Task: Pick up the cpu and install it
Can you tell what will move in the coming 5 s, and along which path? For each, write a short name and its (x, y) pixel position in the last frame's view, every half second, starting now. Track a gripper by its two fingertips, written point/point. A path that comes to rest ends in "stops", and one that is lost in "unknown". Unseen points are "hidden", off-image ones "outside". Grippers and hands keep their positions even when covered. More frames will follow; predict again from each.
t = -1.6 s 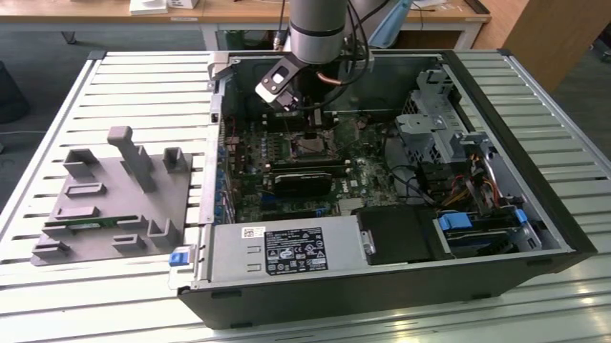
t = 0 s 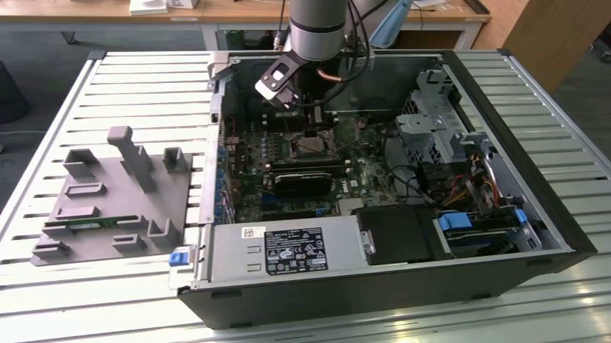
gripper: (310, 141)/(310, 141) (310, 140)/(310, 140) (310, 140)/(310, 139) (310, 139)/(310, 139) (310, 139)/(310, 138) (310, 138)/(310, 138) (310, 137)/(310, 137) stops

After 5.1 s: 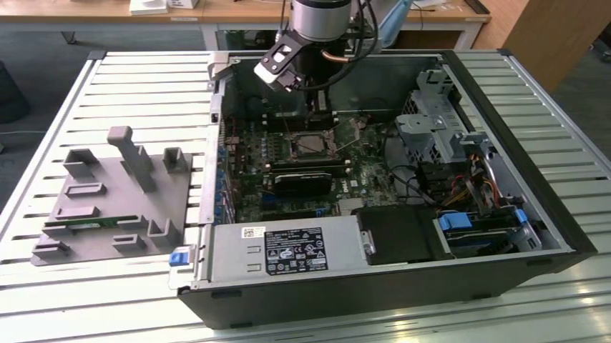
gripper: (312, 133)/(312, 133) (322, 133)/(322, 133) (334, 133)/(334, 132) (338, 132)/(337, 132) (346, 132)/(346, 131) (353, 130)/(353, 130) (355, 130)/(355, 130) (357, 130)/(357, 130) (360, 129)/(360, 129) (364, 129)/(364, 129) (365, 129)/(365, 129)

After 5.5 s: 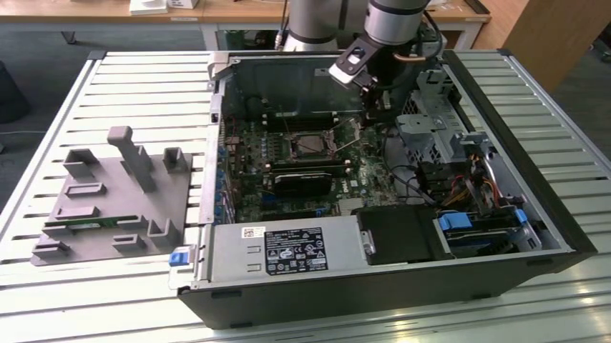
gripper: (366, 130)/(366, 130) (367, 131)/(367, 131) (367, 132)/(367, 132) (366, 133)/(366, 133) (364, 133)/(364, 133) (363, 133)/(363, 132) (360, 132)/(360, 132) (356, 132)/(356, 132) (352, 133)/(352, 132) (348, 133)/(348, 133) (344, 133)/(344, 133)

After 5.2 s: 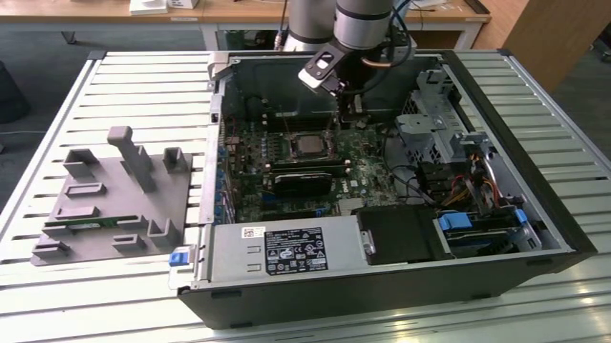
metal CPU socket cover frame: (333, 130) (331, 130) (323, 135) (311, 144) stops
gripper: (342, 133)/(342, 133) (339, 134)/(339, 133) (336, 134)/(336, 134) (335, 135)/(335, 134) (333, 136)/(333, 136) (328, 137)/(328, 137) (325, 137)/(325, 137) (321, 137)/(321, 137) (316, 138)/(316, 138) stops

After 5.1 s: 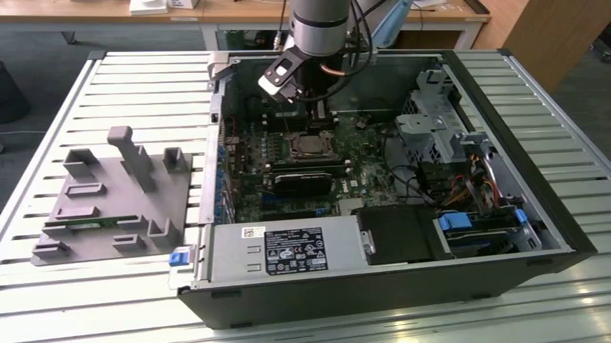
gripper: (312, 138)/(312, 138) (312, 139)/(312, 138) (312, 138)/(312, 138) (312, 136)/(312, 136) (312, 134)/(312, 134) (313, 132)/(313, 132) (313, 130)/(313, 129) (313, 127)/(313, 126) (313, 121)/(313, 121) (314, 116)/(314, 115) (314, 115)/(314, 115)

